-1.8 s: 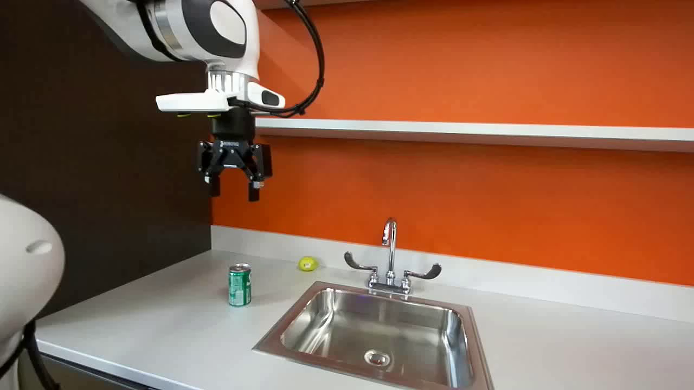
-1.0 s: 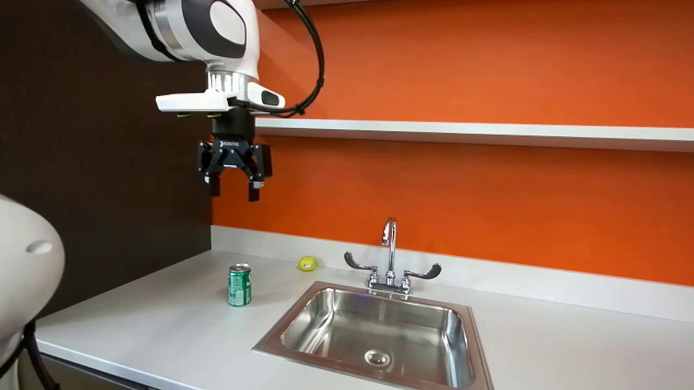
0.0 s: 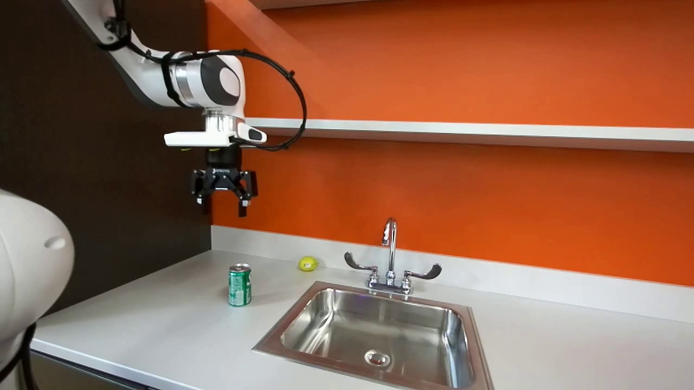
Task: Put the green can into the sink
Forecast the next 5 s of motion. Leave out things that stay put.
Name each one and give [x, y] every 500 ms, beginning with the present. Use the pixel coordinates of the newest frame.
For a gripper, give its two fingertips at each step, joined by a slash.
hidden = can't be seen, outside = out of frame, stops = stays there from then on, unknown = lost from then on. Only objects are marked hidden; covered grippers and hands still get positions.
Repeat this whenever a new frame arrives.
gripper: [243, 215]/[208, 214] [240, 235]/[208, 232] [234, 250]/[205, 245] [235, 263]/[208, 258] [244, 272]/[219, 266] [245, 274]/[221, 268] [249, 276]/[225, 271] [252, 278]/[229, 272] [252, 281]/[231, 275] [250, 282]/[235, 278] [257, 269]/[242, 265]

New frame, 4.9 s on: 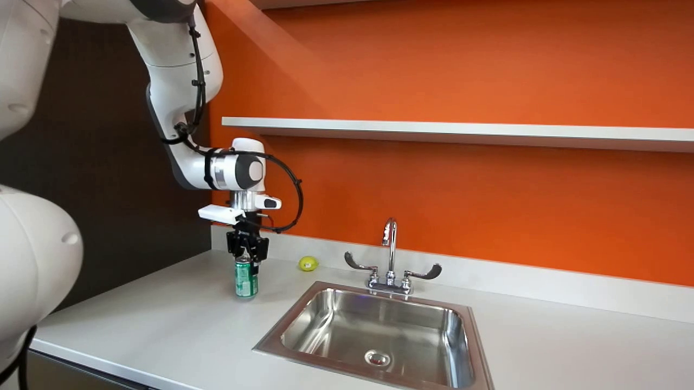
green soda can: [246, 278] [264, 276] [283, 273] [304, 286] [325, 306] [335, 322] [335, 333] [333, 340] stops
gripper: [255, 274]/[240, 270] [262, 259]/[247, 255] [286, 266]/[273, 261] [314, 286]/[301, 279] [333, 307]/[322, 295] [343, 326]/[333, 313] [342, 336]/[332, 323] [338, 342]/[329, 329] stops

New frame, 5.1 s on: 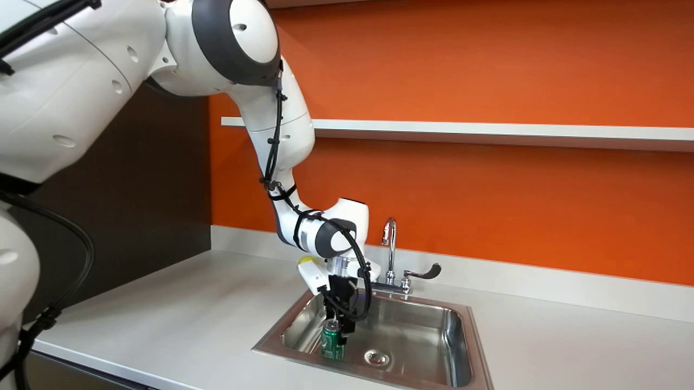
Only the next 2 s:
gripper: [343, 344]/[329, 327] [352, 330]/[337, 312] [349, 308]/[327, 296] [323, 288]/[296, 282] [283, 284]/[251, 281]

